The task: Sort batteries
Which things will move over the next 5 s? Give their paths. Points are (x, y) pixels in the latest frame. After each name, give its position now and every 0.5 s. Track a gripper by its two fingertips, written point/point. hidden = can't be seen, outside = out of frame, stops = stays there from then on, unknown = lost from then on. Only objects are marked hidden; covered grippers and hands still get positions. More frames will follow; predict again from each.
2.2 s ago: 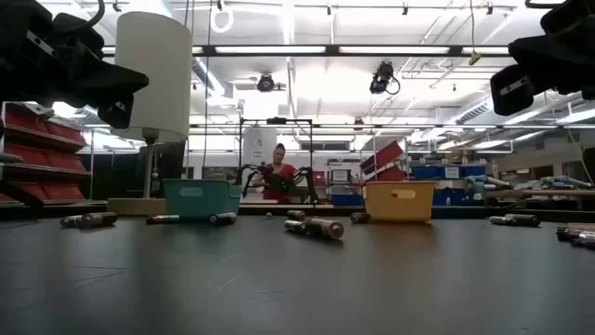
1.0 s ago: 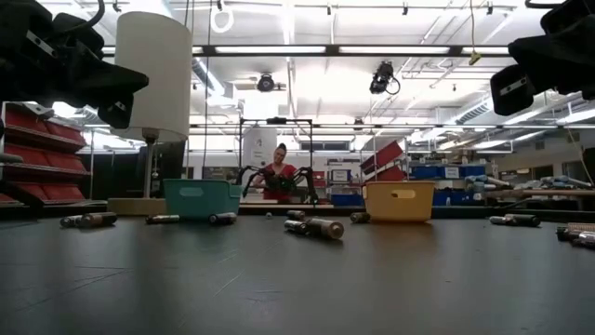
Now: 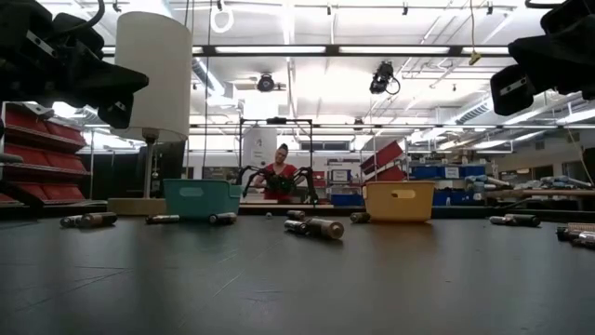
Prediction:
left gripper: (149, 79)/(147, 84) (151, 70)/(149, 75) (153, 60)/(152, 66) (154, 51)/(153, 57) (155, 48)/(154, 54) (159, 52)/(158, 56) (155, 43)/(155, 47) (152, 36)/(152, 39) (149, 28)/(149, 32) (160, 26)/(159, 38) (164, 7)/(164, 23)
right gripper: (509, 44)/(509, 50) (509, 44)/(509, 50) (509, 44)/(509, 50) (509, 44)/(509, 50) (509, 40)/(508, 46) (497, 34)/(496, 40) (464, 37)/(463, 42) (447, 21)/(447, 26) (430, 6)/(430, 9) (516, 118)/(522, 117) (522, 185)/(533, 183)

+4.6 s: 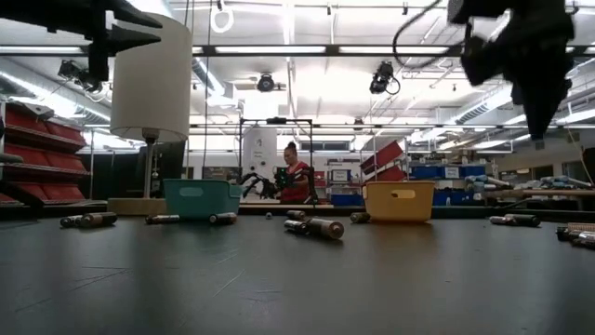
black battery: (522, 221) (522, 221) (522, 221) (526, 221) (529, 219) (499, 187) hidden hidden hidden hidden hidden
left gripper: (162, 25)/(161, 39) (165, 3)/(165, 19) (165, 7)/(165, 22) (165, 7)/(165, 22) (165, 6)/(165, 21) (165, 6)/(165, 20) (165, 6)/(165, 21) (167, 11)/(167, 26) (174, 31)/(173, 47) (181, 52)/(181, 69) outside
right gripper: (534, 140)/(540, 139) (520, 196)/(532, 195) (518, 218)/(535, 219) (528, 226)/(539, 224) (527, 224)/(537, 223) (496, 191)/(503, 190) (425, 176)/(436, 178) (377, 156)/(387, 163) (392, 133)/(398, 140) (411, 126)/(418, 130) (396, 116)/(404, 123)

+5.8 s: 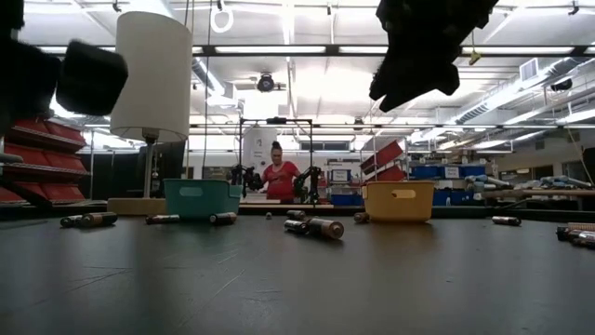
silver and black battery: hidden hidden hidden hidden hidden (30, 240) (113, 232) (186, 228) stops
silver and black battery: hidden hidden hidden hidden hidden (5, 249) (71, 228) (121, 223) (146, 221) hidden hidden
left gripper: outside outside outside outside outside (17, 253)/(45, 244) (112, 233)/(132, 224) (208, 180)/(216, 174) (220, 135)/(229, 128) (211, 171)/(225, 165) (203, 208)/(221, 201)
right gripper: (371, 99)/(382, 112) (369, 97)/(381, 111) (368, 95)/(380, 110) (367, 95)/(379, 109) (367, 95)/(378, 109) (366, 93)/(378, 108) (366, 91)/(377, 106) (372, 76)/(381, 94) (392, 56)/(395, 75) (383, 50)/(387, 70) (374, 44)/(379, 65)

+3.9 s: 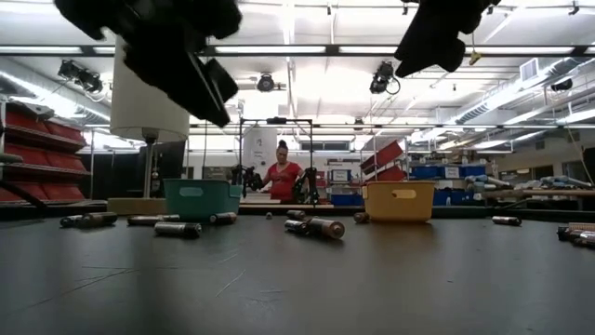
silver and black battery: (178, 229) (180, 229) (182, 230) (184, 230) (198, 230) (214, 225) (250, 181) (232, 171) hidden hidden hidden
left gripper: (221, 128)/(230, 121) (213, 164)/(226, 157) (205, 201)/(222, 194) (196, 237)/(218, 230) (215, 237)/(222, 229) (231, 234)/(239, 226) (257, 189)/(263, 185) (235, 176)/(240, 173) (216, 175)/(223, 172) (211, 171)/(220, 168) (213, 138)/(221, 134)
right gripper: (394, 57)/(397, 76) (385, 51)/(389, 71) (376, 45)/(380, 66) (366, 39)/(372, 61) (367, 39)/(372, 61) (368, 39)/(373, 61) (369, 39)/(373, 61) (365, 28)/(368, 51) (358, 15)/(361, 40) (355, 11)/(358, 36) (357, 18)/(359, 42)

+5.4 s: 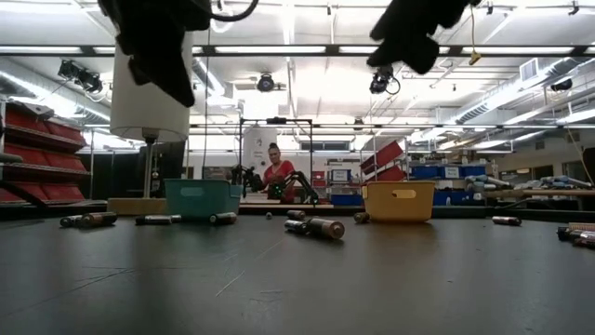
black and copper battery: (324, 228) (324, 228) (324, 228) (324, 228) (330, 228) (332, 228) (333, 228) (360, 194) (409, 133) hidden hidden
left gripper: (189, 107)/(194, 101) (150, 104)/(157, 99) (127, 104)/(135, 99) (127, 106)/(134, 101) (124, 106)/(132, 102) (123, 107)/(131, 103) (115, 101)/(124, 98) (135, 103)/(143, 100) (169, 97)/(179, 82) (186, 92)/(197, 77) (195, 89)/(207, 75)
right gripper: (370, 36)/(367, 63) (357, 156)/(366, 160) (325, 189)/(334, 195) (304, 194)/(321, 204) (317, 219)/(331, 229) (331, 230)/(339, 238) (337, 231)/(345, 238) (366, 195)/(374, 199) (412, 132)/(418, 137) (417, 142)/(425, 148) (476, 149)/(487, 149)

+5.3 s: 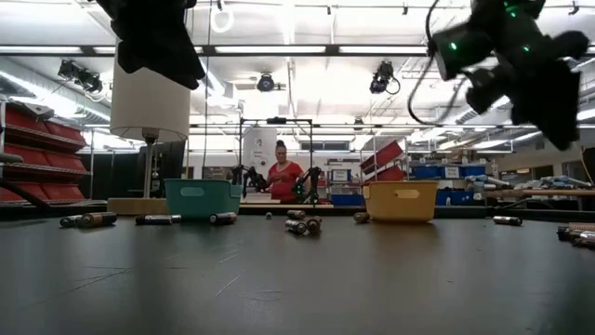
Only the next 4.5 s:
silver and black battery: (296, 227) (296, 227) (296, 227) (296, 227) (296, 227) (296, 227) (287, 228) (282, 229) (270, 218) (250, 200)
black and copper battery: (312, 225) (312, 225) (312, 225) (312, 225) (312, 225) (312, 225) (317, 225) (322, 225) (325, 225) (328, 224)
left gripper: (193, 90)/(205, 75) (193, 90)/(205, 75) (175, 107)/(182, 88) (186, 132)/(195, 113) (241, 168)/(261, 157) (296, 205)/(326, 200) (293, 228)/(310, 222) (292, 238)/(303, 231) (280, 226)/(290, 221) (259, 208)/(269, 205)
right gripper: (561, 151)/(574, 140) (582, 165)/(593, 158) (495, 123)/(498, 137) (435, 90)/(433, 116) (415, 70)/(415, 96) (396, 50)/(398, 75) (396, 50)/(398, 75) (400, 48)/(401, 73) (401, 42)/(402, 65) (398, 33)/(400, 55)

